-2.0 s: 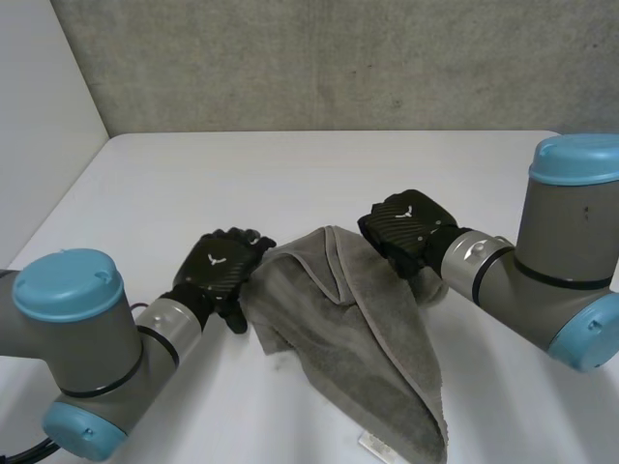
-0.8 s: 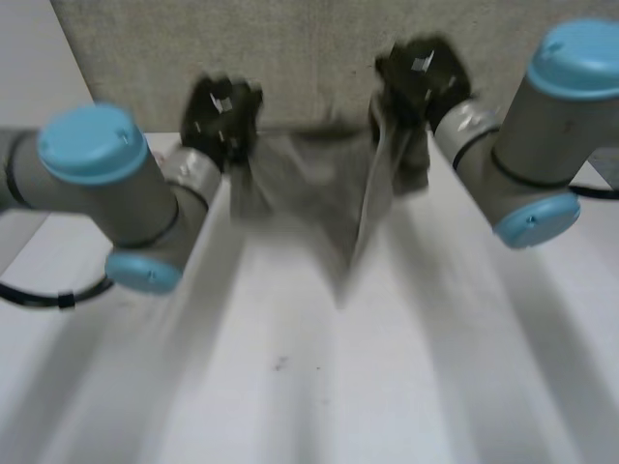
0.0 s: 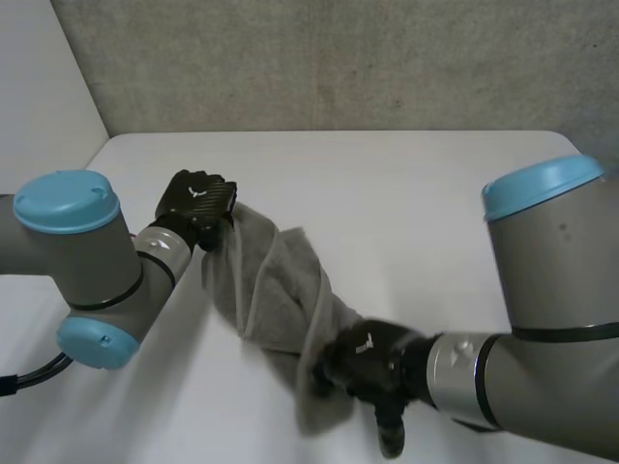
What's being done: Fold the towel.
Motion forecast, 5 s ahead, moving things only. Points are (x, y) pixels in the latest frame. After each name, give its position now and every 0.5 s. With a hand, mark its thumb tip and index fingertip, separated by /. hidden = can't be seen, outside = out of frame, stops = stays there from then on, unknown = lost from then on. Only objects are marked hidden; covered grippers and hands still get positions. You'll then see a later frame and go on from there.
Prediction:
gray towel: (280, 304) (276, 307) (273, 252) (259, 94) (269, 254) (285, 325) (301, 343) (306, 347) (309, 350) (295, 290) (288, 155)
left robot hand: (215, 244)/(230, 218) (182, 246)/(197, 218) (167, 210)/(185, 178) (150, 77)/(165, 42) (189, 213)/(205, 185) (184, 283)/(206, 248) (180, 297)/(202, 257) (186, 322)/(228, 247) (198, 362)/(238, 293) (184, 230)/(207, 200) (167, 164)/(181, 143)
right robot hand: (391, 452)/(319, 385) (356, 271)/(308, 215) (339, 238)/(297, 194) (380, 93)/(362, 61) (389, 289)/(358, 259) (431, 372)/(390, 342) (435, 339)/(375, 275) (394, 319)/(331, 258) (365, 328)/(297, 277) (352, 209)/(331, 188) (404, 159)/(383, 137)

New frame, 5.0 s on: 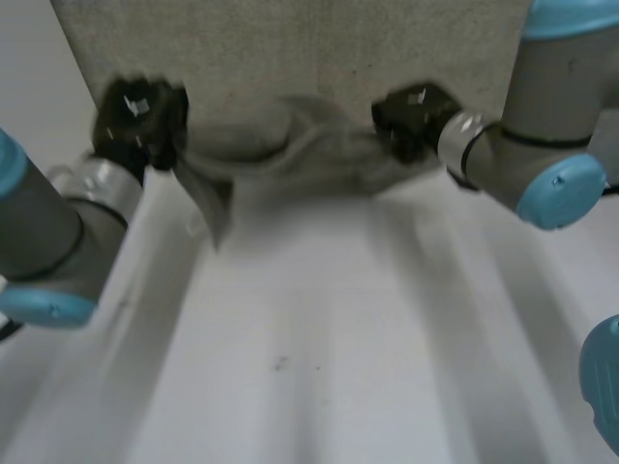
gray towel: (288, 155) (310, 240) (311, 246) (314, 243) (324, 233) (334, 224) (323, 225) (305, 227) (295, 229) stops
left robot hand: (167, 164)/(181, 143) (183, 298)/(201, 268) (180, 296)/(199, 264) (177, 278)/(195, 248) (168, 232)/(184, 206) (159, 185)/(173, 163) (153, 211)/(169, 188) (148, 256)/(165, 229) (145, 281)/(164, 252) (144, 278)/(164, 248) (144, 275)/(164, 244)
right robot hand: (404, 159)/(383, 137) (416, 273)/(393, 237) (431, 274)/(413, 228) (438, 258)/(423, 227) (458, 200)/(438, 170) (478, 142)/(453, 114) (482, 171)/(458, 144) (482, 222)/(460, 197) (484, 252)/(464, 228) (489, 250)/(469, 227) (493, 249)/(475, 226)

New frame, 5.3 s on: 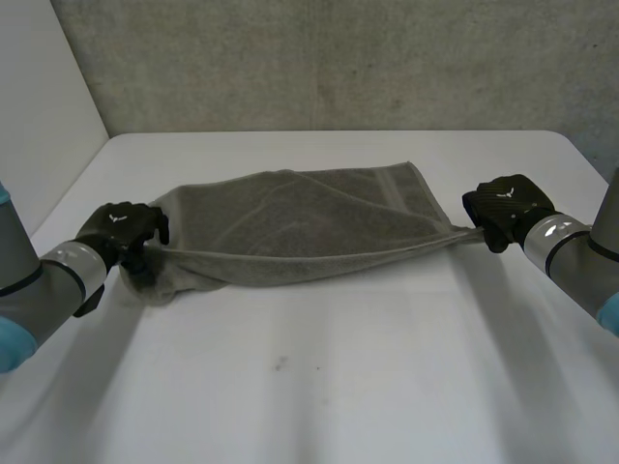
gray towel: (292, 229) (302, 234) (311, 238) (319, 239) (319, 223) (319, 208) (329, 219) (346, 247) (363, 275) stops
left robot hand: (143, 273)/(164, 242) (122, 226)/(143, 194) (102, 180)/(121, 147) (92, 151)/(110, 118) (126, 191)/(142, 162) (160, 231)/(175, 206) (180, 241)/(194, 218) (191, 232)/(204, 208) (201, 222)/(215, 199) (196, 226)/(225, 156) (189, 261)/(215, 180)
right robot hand: (496, 248)/(478, 225) (528, 202)/(505, 176) (560, 155)/(532, 127) (577, 128)/(546, 98) (536, 176)/(508, 149) (496, 225)/(471, 199) (489, 243)/(465, 219) (504, 241)/(481, 218) (519, 239)/(496, 217) (535, 201)/(508, 135) (540, 305)/(507, 236)

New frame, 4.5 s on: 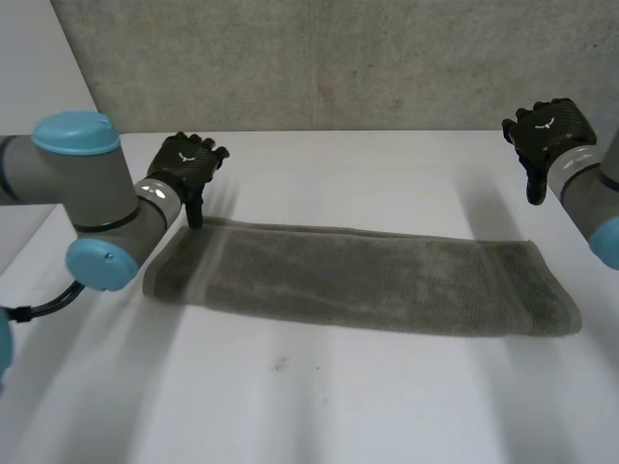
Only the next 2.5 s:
gray towel: (360, 278) (360, 278) (414, 282) (402, 284) (365, 284) (360, 284)
left robot hand: (196, 226)/(225, 156) (189, 261)/(215, 180) (183, 277)/(206, 191) (178, 280)/(201, 194) (179, 280)/(202, 194) (183, 279)/(206, 193)
right robot hand: (535, 201)/(508, 135) (540, 305)/(507, 236) outside (315, 256)/(293, 229) (356, 267)/(329, 219) (411, 282)/(377, 206)

